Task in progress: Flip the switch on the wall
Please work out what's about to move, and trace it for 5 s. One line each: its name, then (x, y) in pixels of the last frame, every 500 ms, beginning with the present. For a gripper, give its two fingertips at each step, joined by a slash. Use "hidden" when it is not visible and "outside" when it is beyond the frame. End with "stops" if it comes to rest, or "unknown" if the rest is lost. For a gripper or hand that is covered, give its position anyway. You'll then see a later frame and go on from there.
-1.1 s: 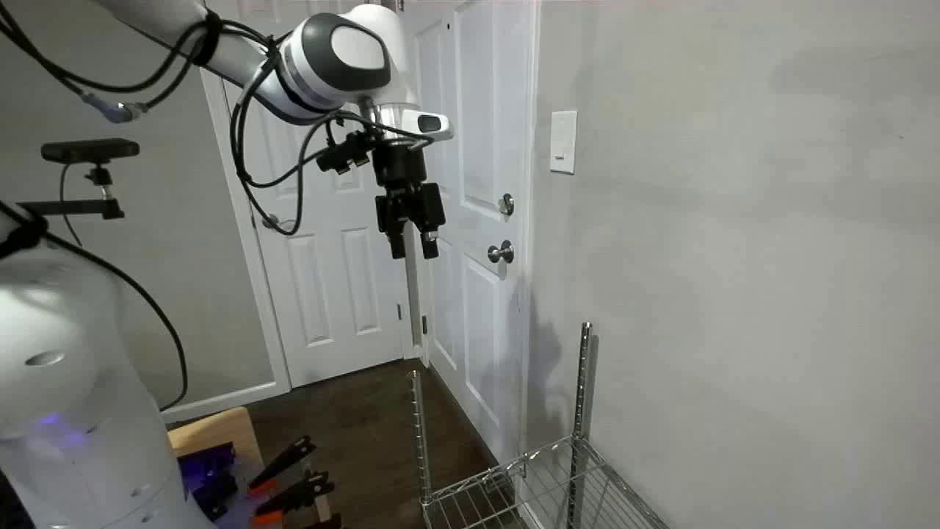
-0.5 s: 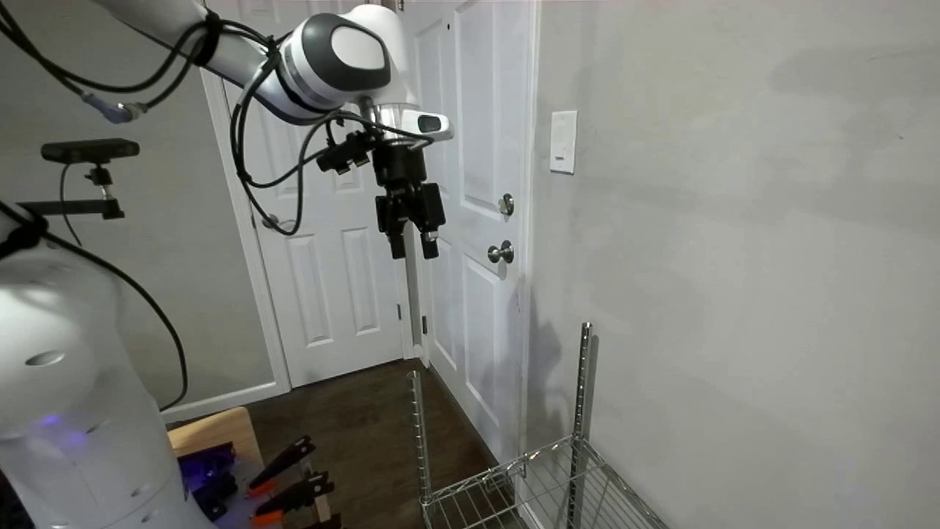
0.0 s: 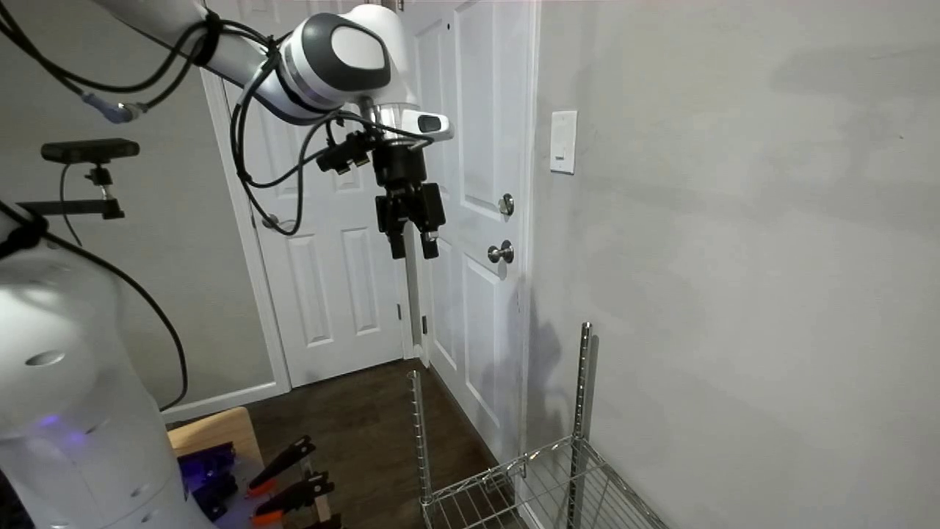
gripper: (431, 258)/(403, 259) (431, 258)/(403, 259) (437, 255)/(409, 255) (479, 225)/(449, 227) (517, 192)/(497, 196) (535, 177)/(530, 178) (539, 163)/(537, 164) (543, 159)/(541, 159) (550, 159)/(548, 159) (558, 156)/(556, 156) (560, 155)/(559, 156)

